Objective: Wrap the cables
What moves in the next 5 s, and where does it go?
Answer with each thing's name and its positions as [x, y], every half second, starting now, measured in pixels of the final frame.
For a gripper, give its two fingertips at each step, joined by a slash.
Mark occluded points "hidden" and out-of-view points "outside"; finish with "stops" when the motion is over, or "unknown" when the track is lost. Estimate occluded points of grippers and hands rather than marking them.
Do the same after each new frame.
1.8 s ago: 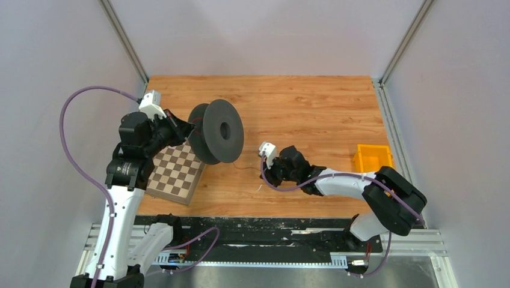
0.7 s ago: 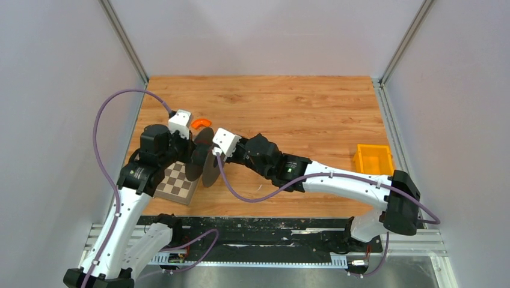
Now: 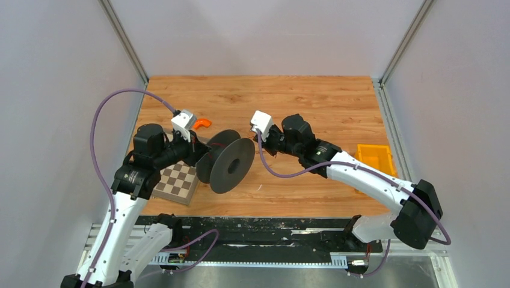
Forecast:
dark grey spool: [225, 161] [229, 150] [232, 143] [233, 137] [234, 134] [232, 126] [228, 122] [224, 122] stops
thin red cable: [223, 147] [218, 138] [214, 134] [210, 132] [224, 153] [229, 154] hidden hidden hidden hidden hidden
robot's left gripper: [211, 148]/[211, 148] [209, 138]/[209, 138] [207, 133]/[207, 133] [206, 130]/[206, 130] [206, 129]/[206, 129] [204, 127]/[204, 127] [201, 128]/[201, 128] [198, 130]/[198, 130] stops
robot's right gripper: [254, 139]/[254, 139] [261, 152]/[261, 151] [257, 158]/[257, 157] [254, 162]/[255, 160] [253, 163]/[253, 162] [251, 158]/[251, 158] [241, 145]/[242, 144] [236, 134]/[236, 134] [237, 137]/[238, 138] [243, 138]/[244, 139] [238, 138]/[238, 138]

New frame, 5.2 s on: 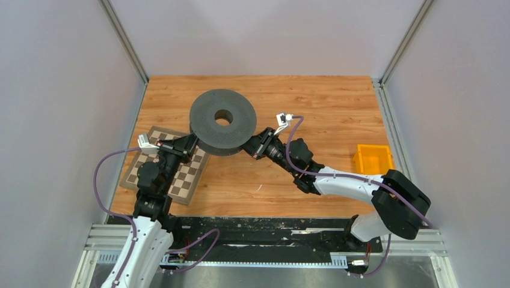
dark grey spool: [223, 123] [227, 125] [233, 128] [237, 130] [237, 130] [236, 129] [234, 126] [232, 125] [231, 124] [229, 122] [226, 123]
robot's left gripper: [197, 131]/[197, 131] [199, 131]/[199, 131] [208, 131]/[208, 131] [209, 134]/[209, 134] [210, 134]/[210, 134] [208, 132]/[208, 132] [207, 131]/[207, 131] [206, 130]/[206, 130] stops
robot's right gripper: [235, 139]/[236, 139] [254, 148]/[256, 146] [269, 143]/[273, 137] [262, 140]/[266, 134] [258, 139]/[261, 134] [258, 138]/[259, 137] [250, 148]/[250, 147] [238, 148]/[238, 148] [234, 148]/[234, 147] [235, 141]/[236, 141] [234, 140]/[234, 139]

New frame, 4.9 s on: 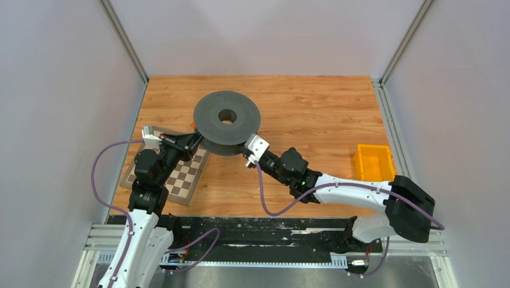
dark grey spool: [226, 123] [226, 123] [224, 123] [223, 123] [222, 121] [222, 120] [228, 124] [238, 138] [244, 162] [245, 169] [244, 169]
thin red cable: hidden hidden [222, 138] [221, 138] [220, 137] [220, 137] [206, 130] hidden hidden [236, 146] [238, 148]
robot's left gripper: [203, 132]/[203, 132] [203, 132]/[203, 132] [201, 131]/[201, 131] [201, 132]/[201, 132] [201, 132]/[201, 132] [201, 132]/[201, 132] [204, 133]/[204, 133] [214, 138]/[214, 138] [222, 151]/[222, 151] [224, 156]/[224, 156] [224, 155]/[224, 155]
robot's right gripper: [234, 140]/[235, 140] [225, 144]/[226, 144] [222, 142]/[223, 141] [221, 143]/[223, 140] [224, 143]/[228, 137] [229, 144]/[236, 135] [241, 149]/[249, 140] [250, 164]/[256, 150] [258, 117]/[263, 100] [258, 146]/[257, 132] [252, 152]/[250, 138]

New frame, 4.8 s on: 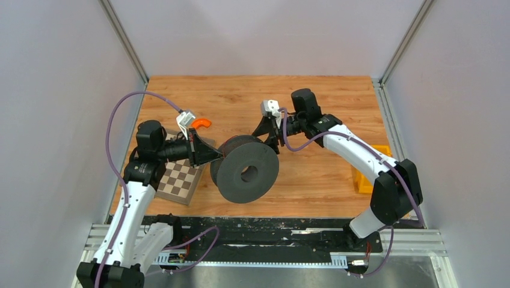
dark grey spool: [245, 169] [242, 168] [240, 168] [238, 170] [238, 177] [238, 179] [239, 168] [241, 150] [240, 131] [237, 125] [237, 121]
thin red cable: [237, 146] [240, 150] [243, 154] [244, 158] [242, 164] [245, 166] [251, 158] [258, 142] hidden hidden hidden
robot's left gripper: [224, 155]/[224, 155] [225, 155]/[225, 155] [224, 155]/[224, 155] [225, 157]/[225, 157] [226, 161]/[226, 161] [227, 162]/[227, 162] [228, 153]/[228, 153] [223, 137]/[223, 137] [215, 123]/[215, 123] [211, 120]/[211, 120] [210, 119]/[210, 119]
robot's right gripper: [254, 151]/[251, 137] [260, 147]/[259, 131] [257, 145]/[254, 127] [263, 138]/[262, 122] [263, 153]/[261, 140] [253, 168]/[247, 156] [257, 155]/[257, 154] [264, 131]/[265, 130] [266, 136]/[269, 133] [276, 131]/[283, 129] [275, 124]/[281, 126]

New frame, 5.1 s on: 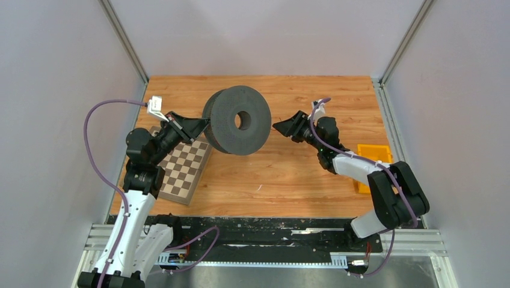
dark grey spool: [237, 120] [237, 119] [234, 117] [226, 116] [223, 120] [219, 127] [220, 137] [221, 146] stops
thin red cable: hidden hidden hidden [224, 134] [219, 134] [215, 136] [214, 141] [215, 146] [218, 146] stops
robot's left gripper: [210, 118]/[210, 118] [210, 117]/[210, 117] [209, 117]/[209, 117] [200, 119]/[200, 119] [199, 122]/[199, 122] [202, 130]/[202, 130] [201, 132]/[201, 132] [205, 143]/[205, 143] [207, 142]/[207, 142] stops
robot's right gripper: [274, 124]/[280, 127] [270, 124]/[274, 127] [270, 120]/[270, 120] [257, 125]/[257, 124] [238, 142]/[238, 141] [214, 137]/[214, 136] [204, 138]/[205, 137] [213, 120]/[214, 120] [217, 121]/[218, 120] [228, 121]/[229, 121] [235, 123]/[236, 123]

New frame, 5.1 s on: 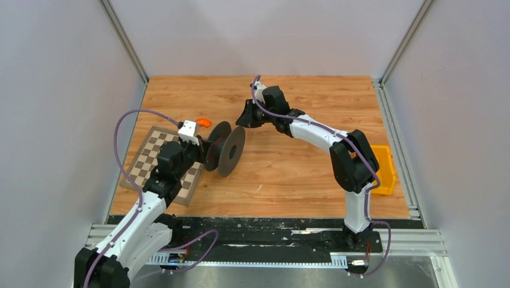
thin red cable: [222, 146] [224, 149] [225, 145] [241, 150] [238, 152] [241, 153] [241, 153] [240, 153] [239, 153] [238, 153] [233, 153]
robot's left gripper: [210, 141]/[210, 141] [214, 139]/[214, 139] [215, 133]/[215, 133] [216, 131]/[216, 131] [213, 132]/[213, 132] [213, 135]/[213, 135] [212, 136]/[212, 136] [212, 136]/[212, 136] [210, 135]/[210, 135] stops
robot's right gripper: [237, 123]/[238, 123] [244, 126]/[247, 126] [255, 127]/[257, 127] [266, 127]/[269, 127] [267, 150]/[273, 150] [276, 147]/[281, 150] [278, 145]/[282, 146] [274, 146]/[278, 147] [274, 149]/[279, 150] [279, 155]/[280, 155] [253, 153]/[254, 153]

